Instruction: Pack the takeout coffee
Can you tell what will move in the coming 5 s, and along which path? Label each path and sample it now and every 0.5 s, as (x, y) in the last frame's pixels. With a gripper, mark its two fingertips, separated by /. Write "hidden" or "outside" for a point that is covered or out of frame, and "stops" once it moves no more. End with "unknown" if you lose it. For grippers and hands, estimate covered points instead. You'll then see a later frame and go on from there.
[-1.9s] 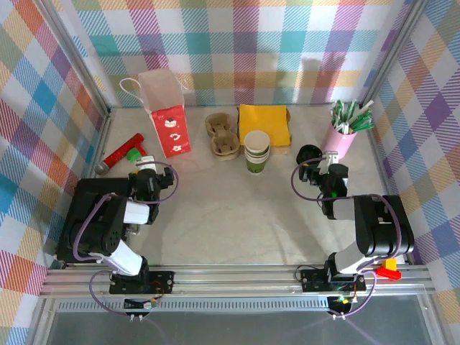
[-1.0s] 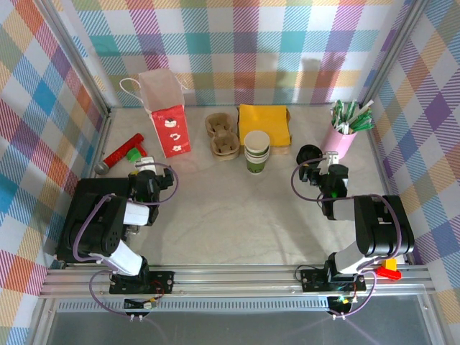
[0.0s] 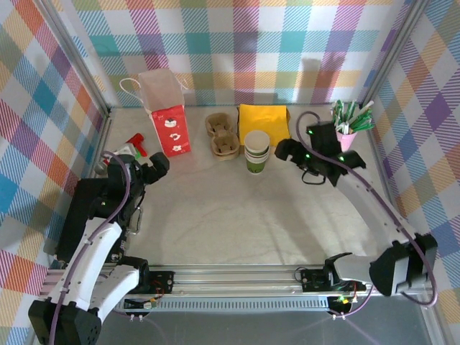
green paper cup: (257, 147) (257, 147) (257, 147) (258, 143) (260, 140) (263, 152) (258, 170) (252, 189) (249, 200) stops
robot's left gripper: (139, 170)/(162, 157) (171, 166)/(193, 159) (172, 167)/(194, 160) (172, 168)/(194, 161) (169, 166)/(191, 160) (164, 166)/(186, 159) (166, 169)/(188, 162) (169, 171)/(190, 163) (170, 171)/(191, 163) (170, 171)/(191, 163) (174, 171)/(195, 165)
robot's right gripper: (281, 151)/(302, 161) (264, 138)/(282, 143) (265, 140)/(272, 142) (270, 138)/(270, 138) (275, 124)/(275, 124) (279, 150)/(280, 150) (274, 182)/(274, 182) (265, 190)/(265, 190) (260, 193)/(261, 193) (255, 192)/(265, 192) (259, 177)/(274, 176)

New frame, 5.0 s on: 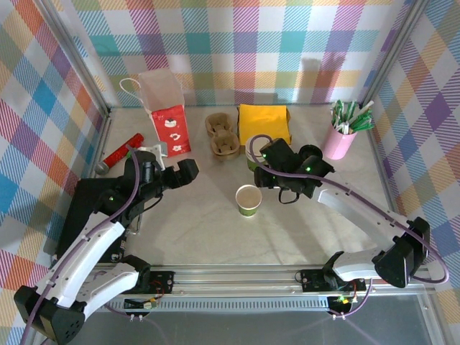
robot's left gripper: (174, 171)/(195, 165) (183, 171)/(203, 167) stops
robot's right gripper: (260, 176)/(274, 175) (287, 138)/(306, 137) (296, 133)/(311, 136) (298, 148)/(310, 150) (298, 153)/(308, 155) (292, 154)/(302, 156) (285, 155)/(295, 156) (306, 145)/(317, 149) (313, 154)/(322, 158) (313, 157)/(321, 162) (313, 157)/(323, 162)

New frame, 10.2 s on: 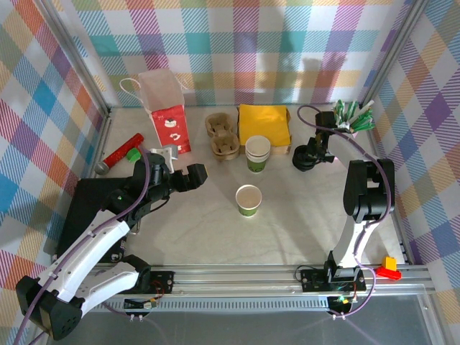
black cup lid: (305, 155) (307, 153) (309, 143) (289, 159) (279, 170) (277, 172) (273, 172) (252, 169) (237, 169) (234, 171) (234, 171)
robot's left gripper: (182, 174)/(204, 169) (182, 174)/(204, 169) (185, 174)/(206, 170) (218, 164)/(239, 168) (253, 169)/(269, 168) (269, 170)/(275, 168) (270, 170)/(273, 169) (245, 166)/(248, 163) (226, 167)/(228, 165) stops
robot's right gripper: (315, 155)/(319, 156) (316, 155)/(319, 156) (318, 147)/(320, 148) (295, 163)/(297, 163) (289, 172)/(291, 172) (286, 173)/(289, 174) (283, 175)/(291, 174) (265, 185)/(275, 175) (242, 192)/(247, 176) (240, 187)/(244, 173) (241, 185)/(244, 174)

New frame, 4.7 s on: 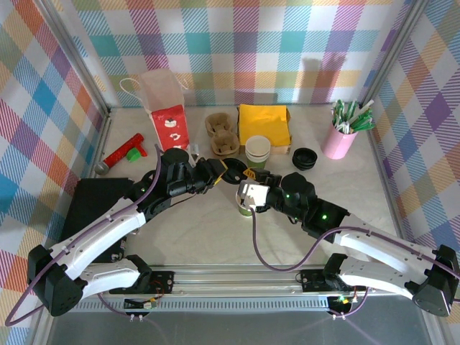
black cup lid: (234, 171) (234, 172) (236, 171) (238, 170) (243, 172) (251, 180) (254, 185) (253, 189) (251, 194) stops
robot's left gripper: (224, 170)/(226, 167) (224, 170)/(226, 167) (219, 171)/(225, 163) (201, 166)/(211, 160) (200, 164)/(212, 162) (215, 174)/(229, 171) (221, 180)/(236, 177) (224, 184)/(238, 179) stops
robot's right gripper: (240, 188)/(245, 173) (241, 183)/(243, 176) (242, 177)/(243, 175) (254, 166)/(255, 165) (252, 174)/(253, 173) (262, 185)/(263, 185) (264, 188)/(264, 188) (262, 191)/(262, 191) (261, 196)/(262, 196) stops

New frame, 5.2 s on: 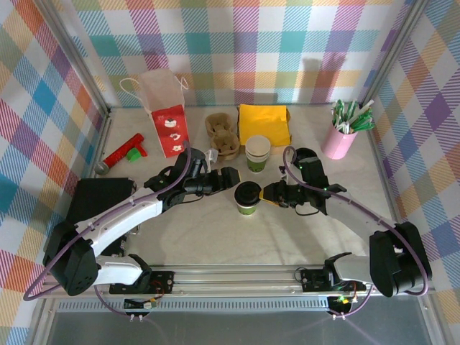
robot's left gripper: (226, 184)/(240, 178) (226, 184)/(240, 179) (223, 186)/(239, 181) (229, 191)/(245, 187) (230, 191)/(245, 188) (228, 195)/(242, 192) (227, 195)/(240, 192) (228, 194)/(241, 193) (229, 191)/(243, 189) (232, 191)/(244, 190) (235, 193)/(248, 192)
robot's right gripper: (260, 196)/(263, 198) (260, 196)/(263, 199) (263, 187)/(271, 191) (258, 191)/(269, 198) (256, 195)/(268, 202) (255, 195)/(267, 201) (255, 195)/(268, 201) (257, 194)/(270, 199) (259, 183)/(273, 188) (259, 187)/(271, 191) (263, 189)/(275, 193)

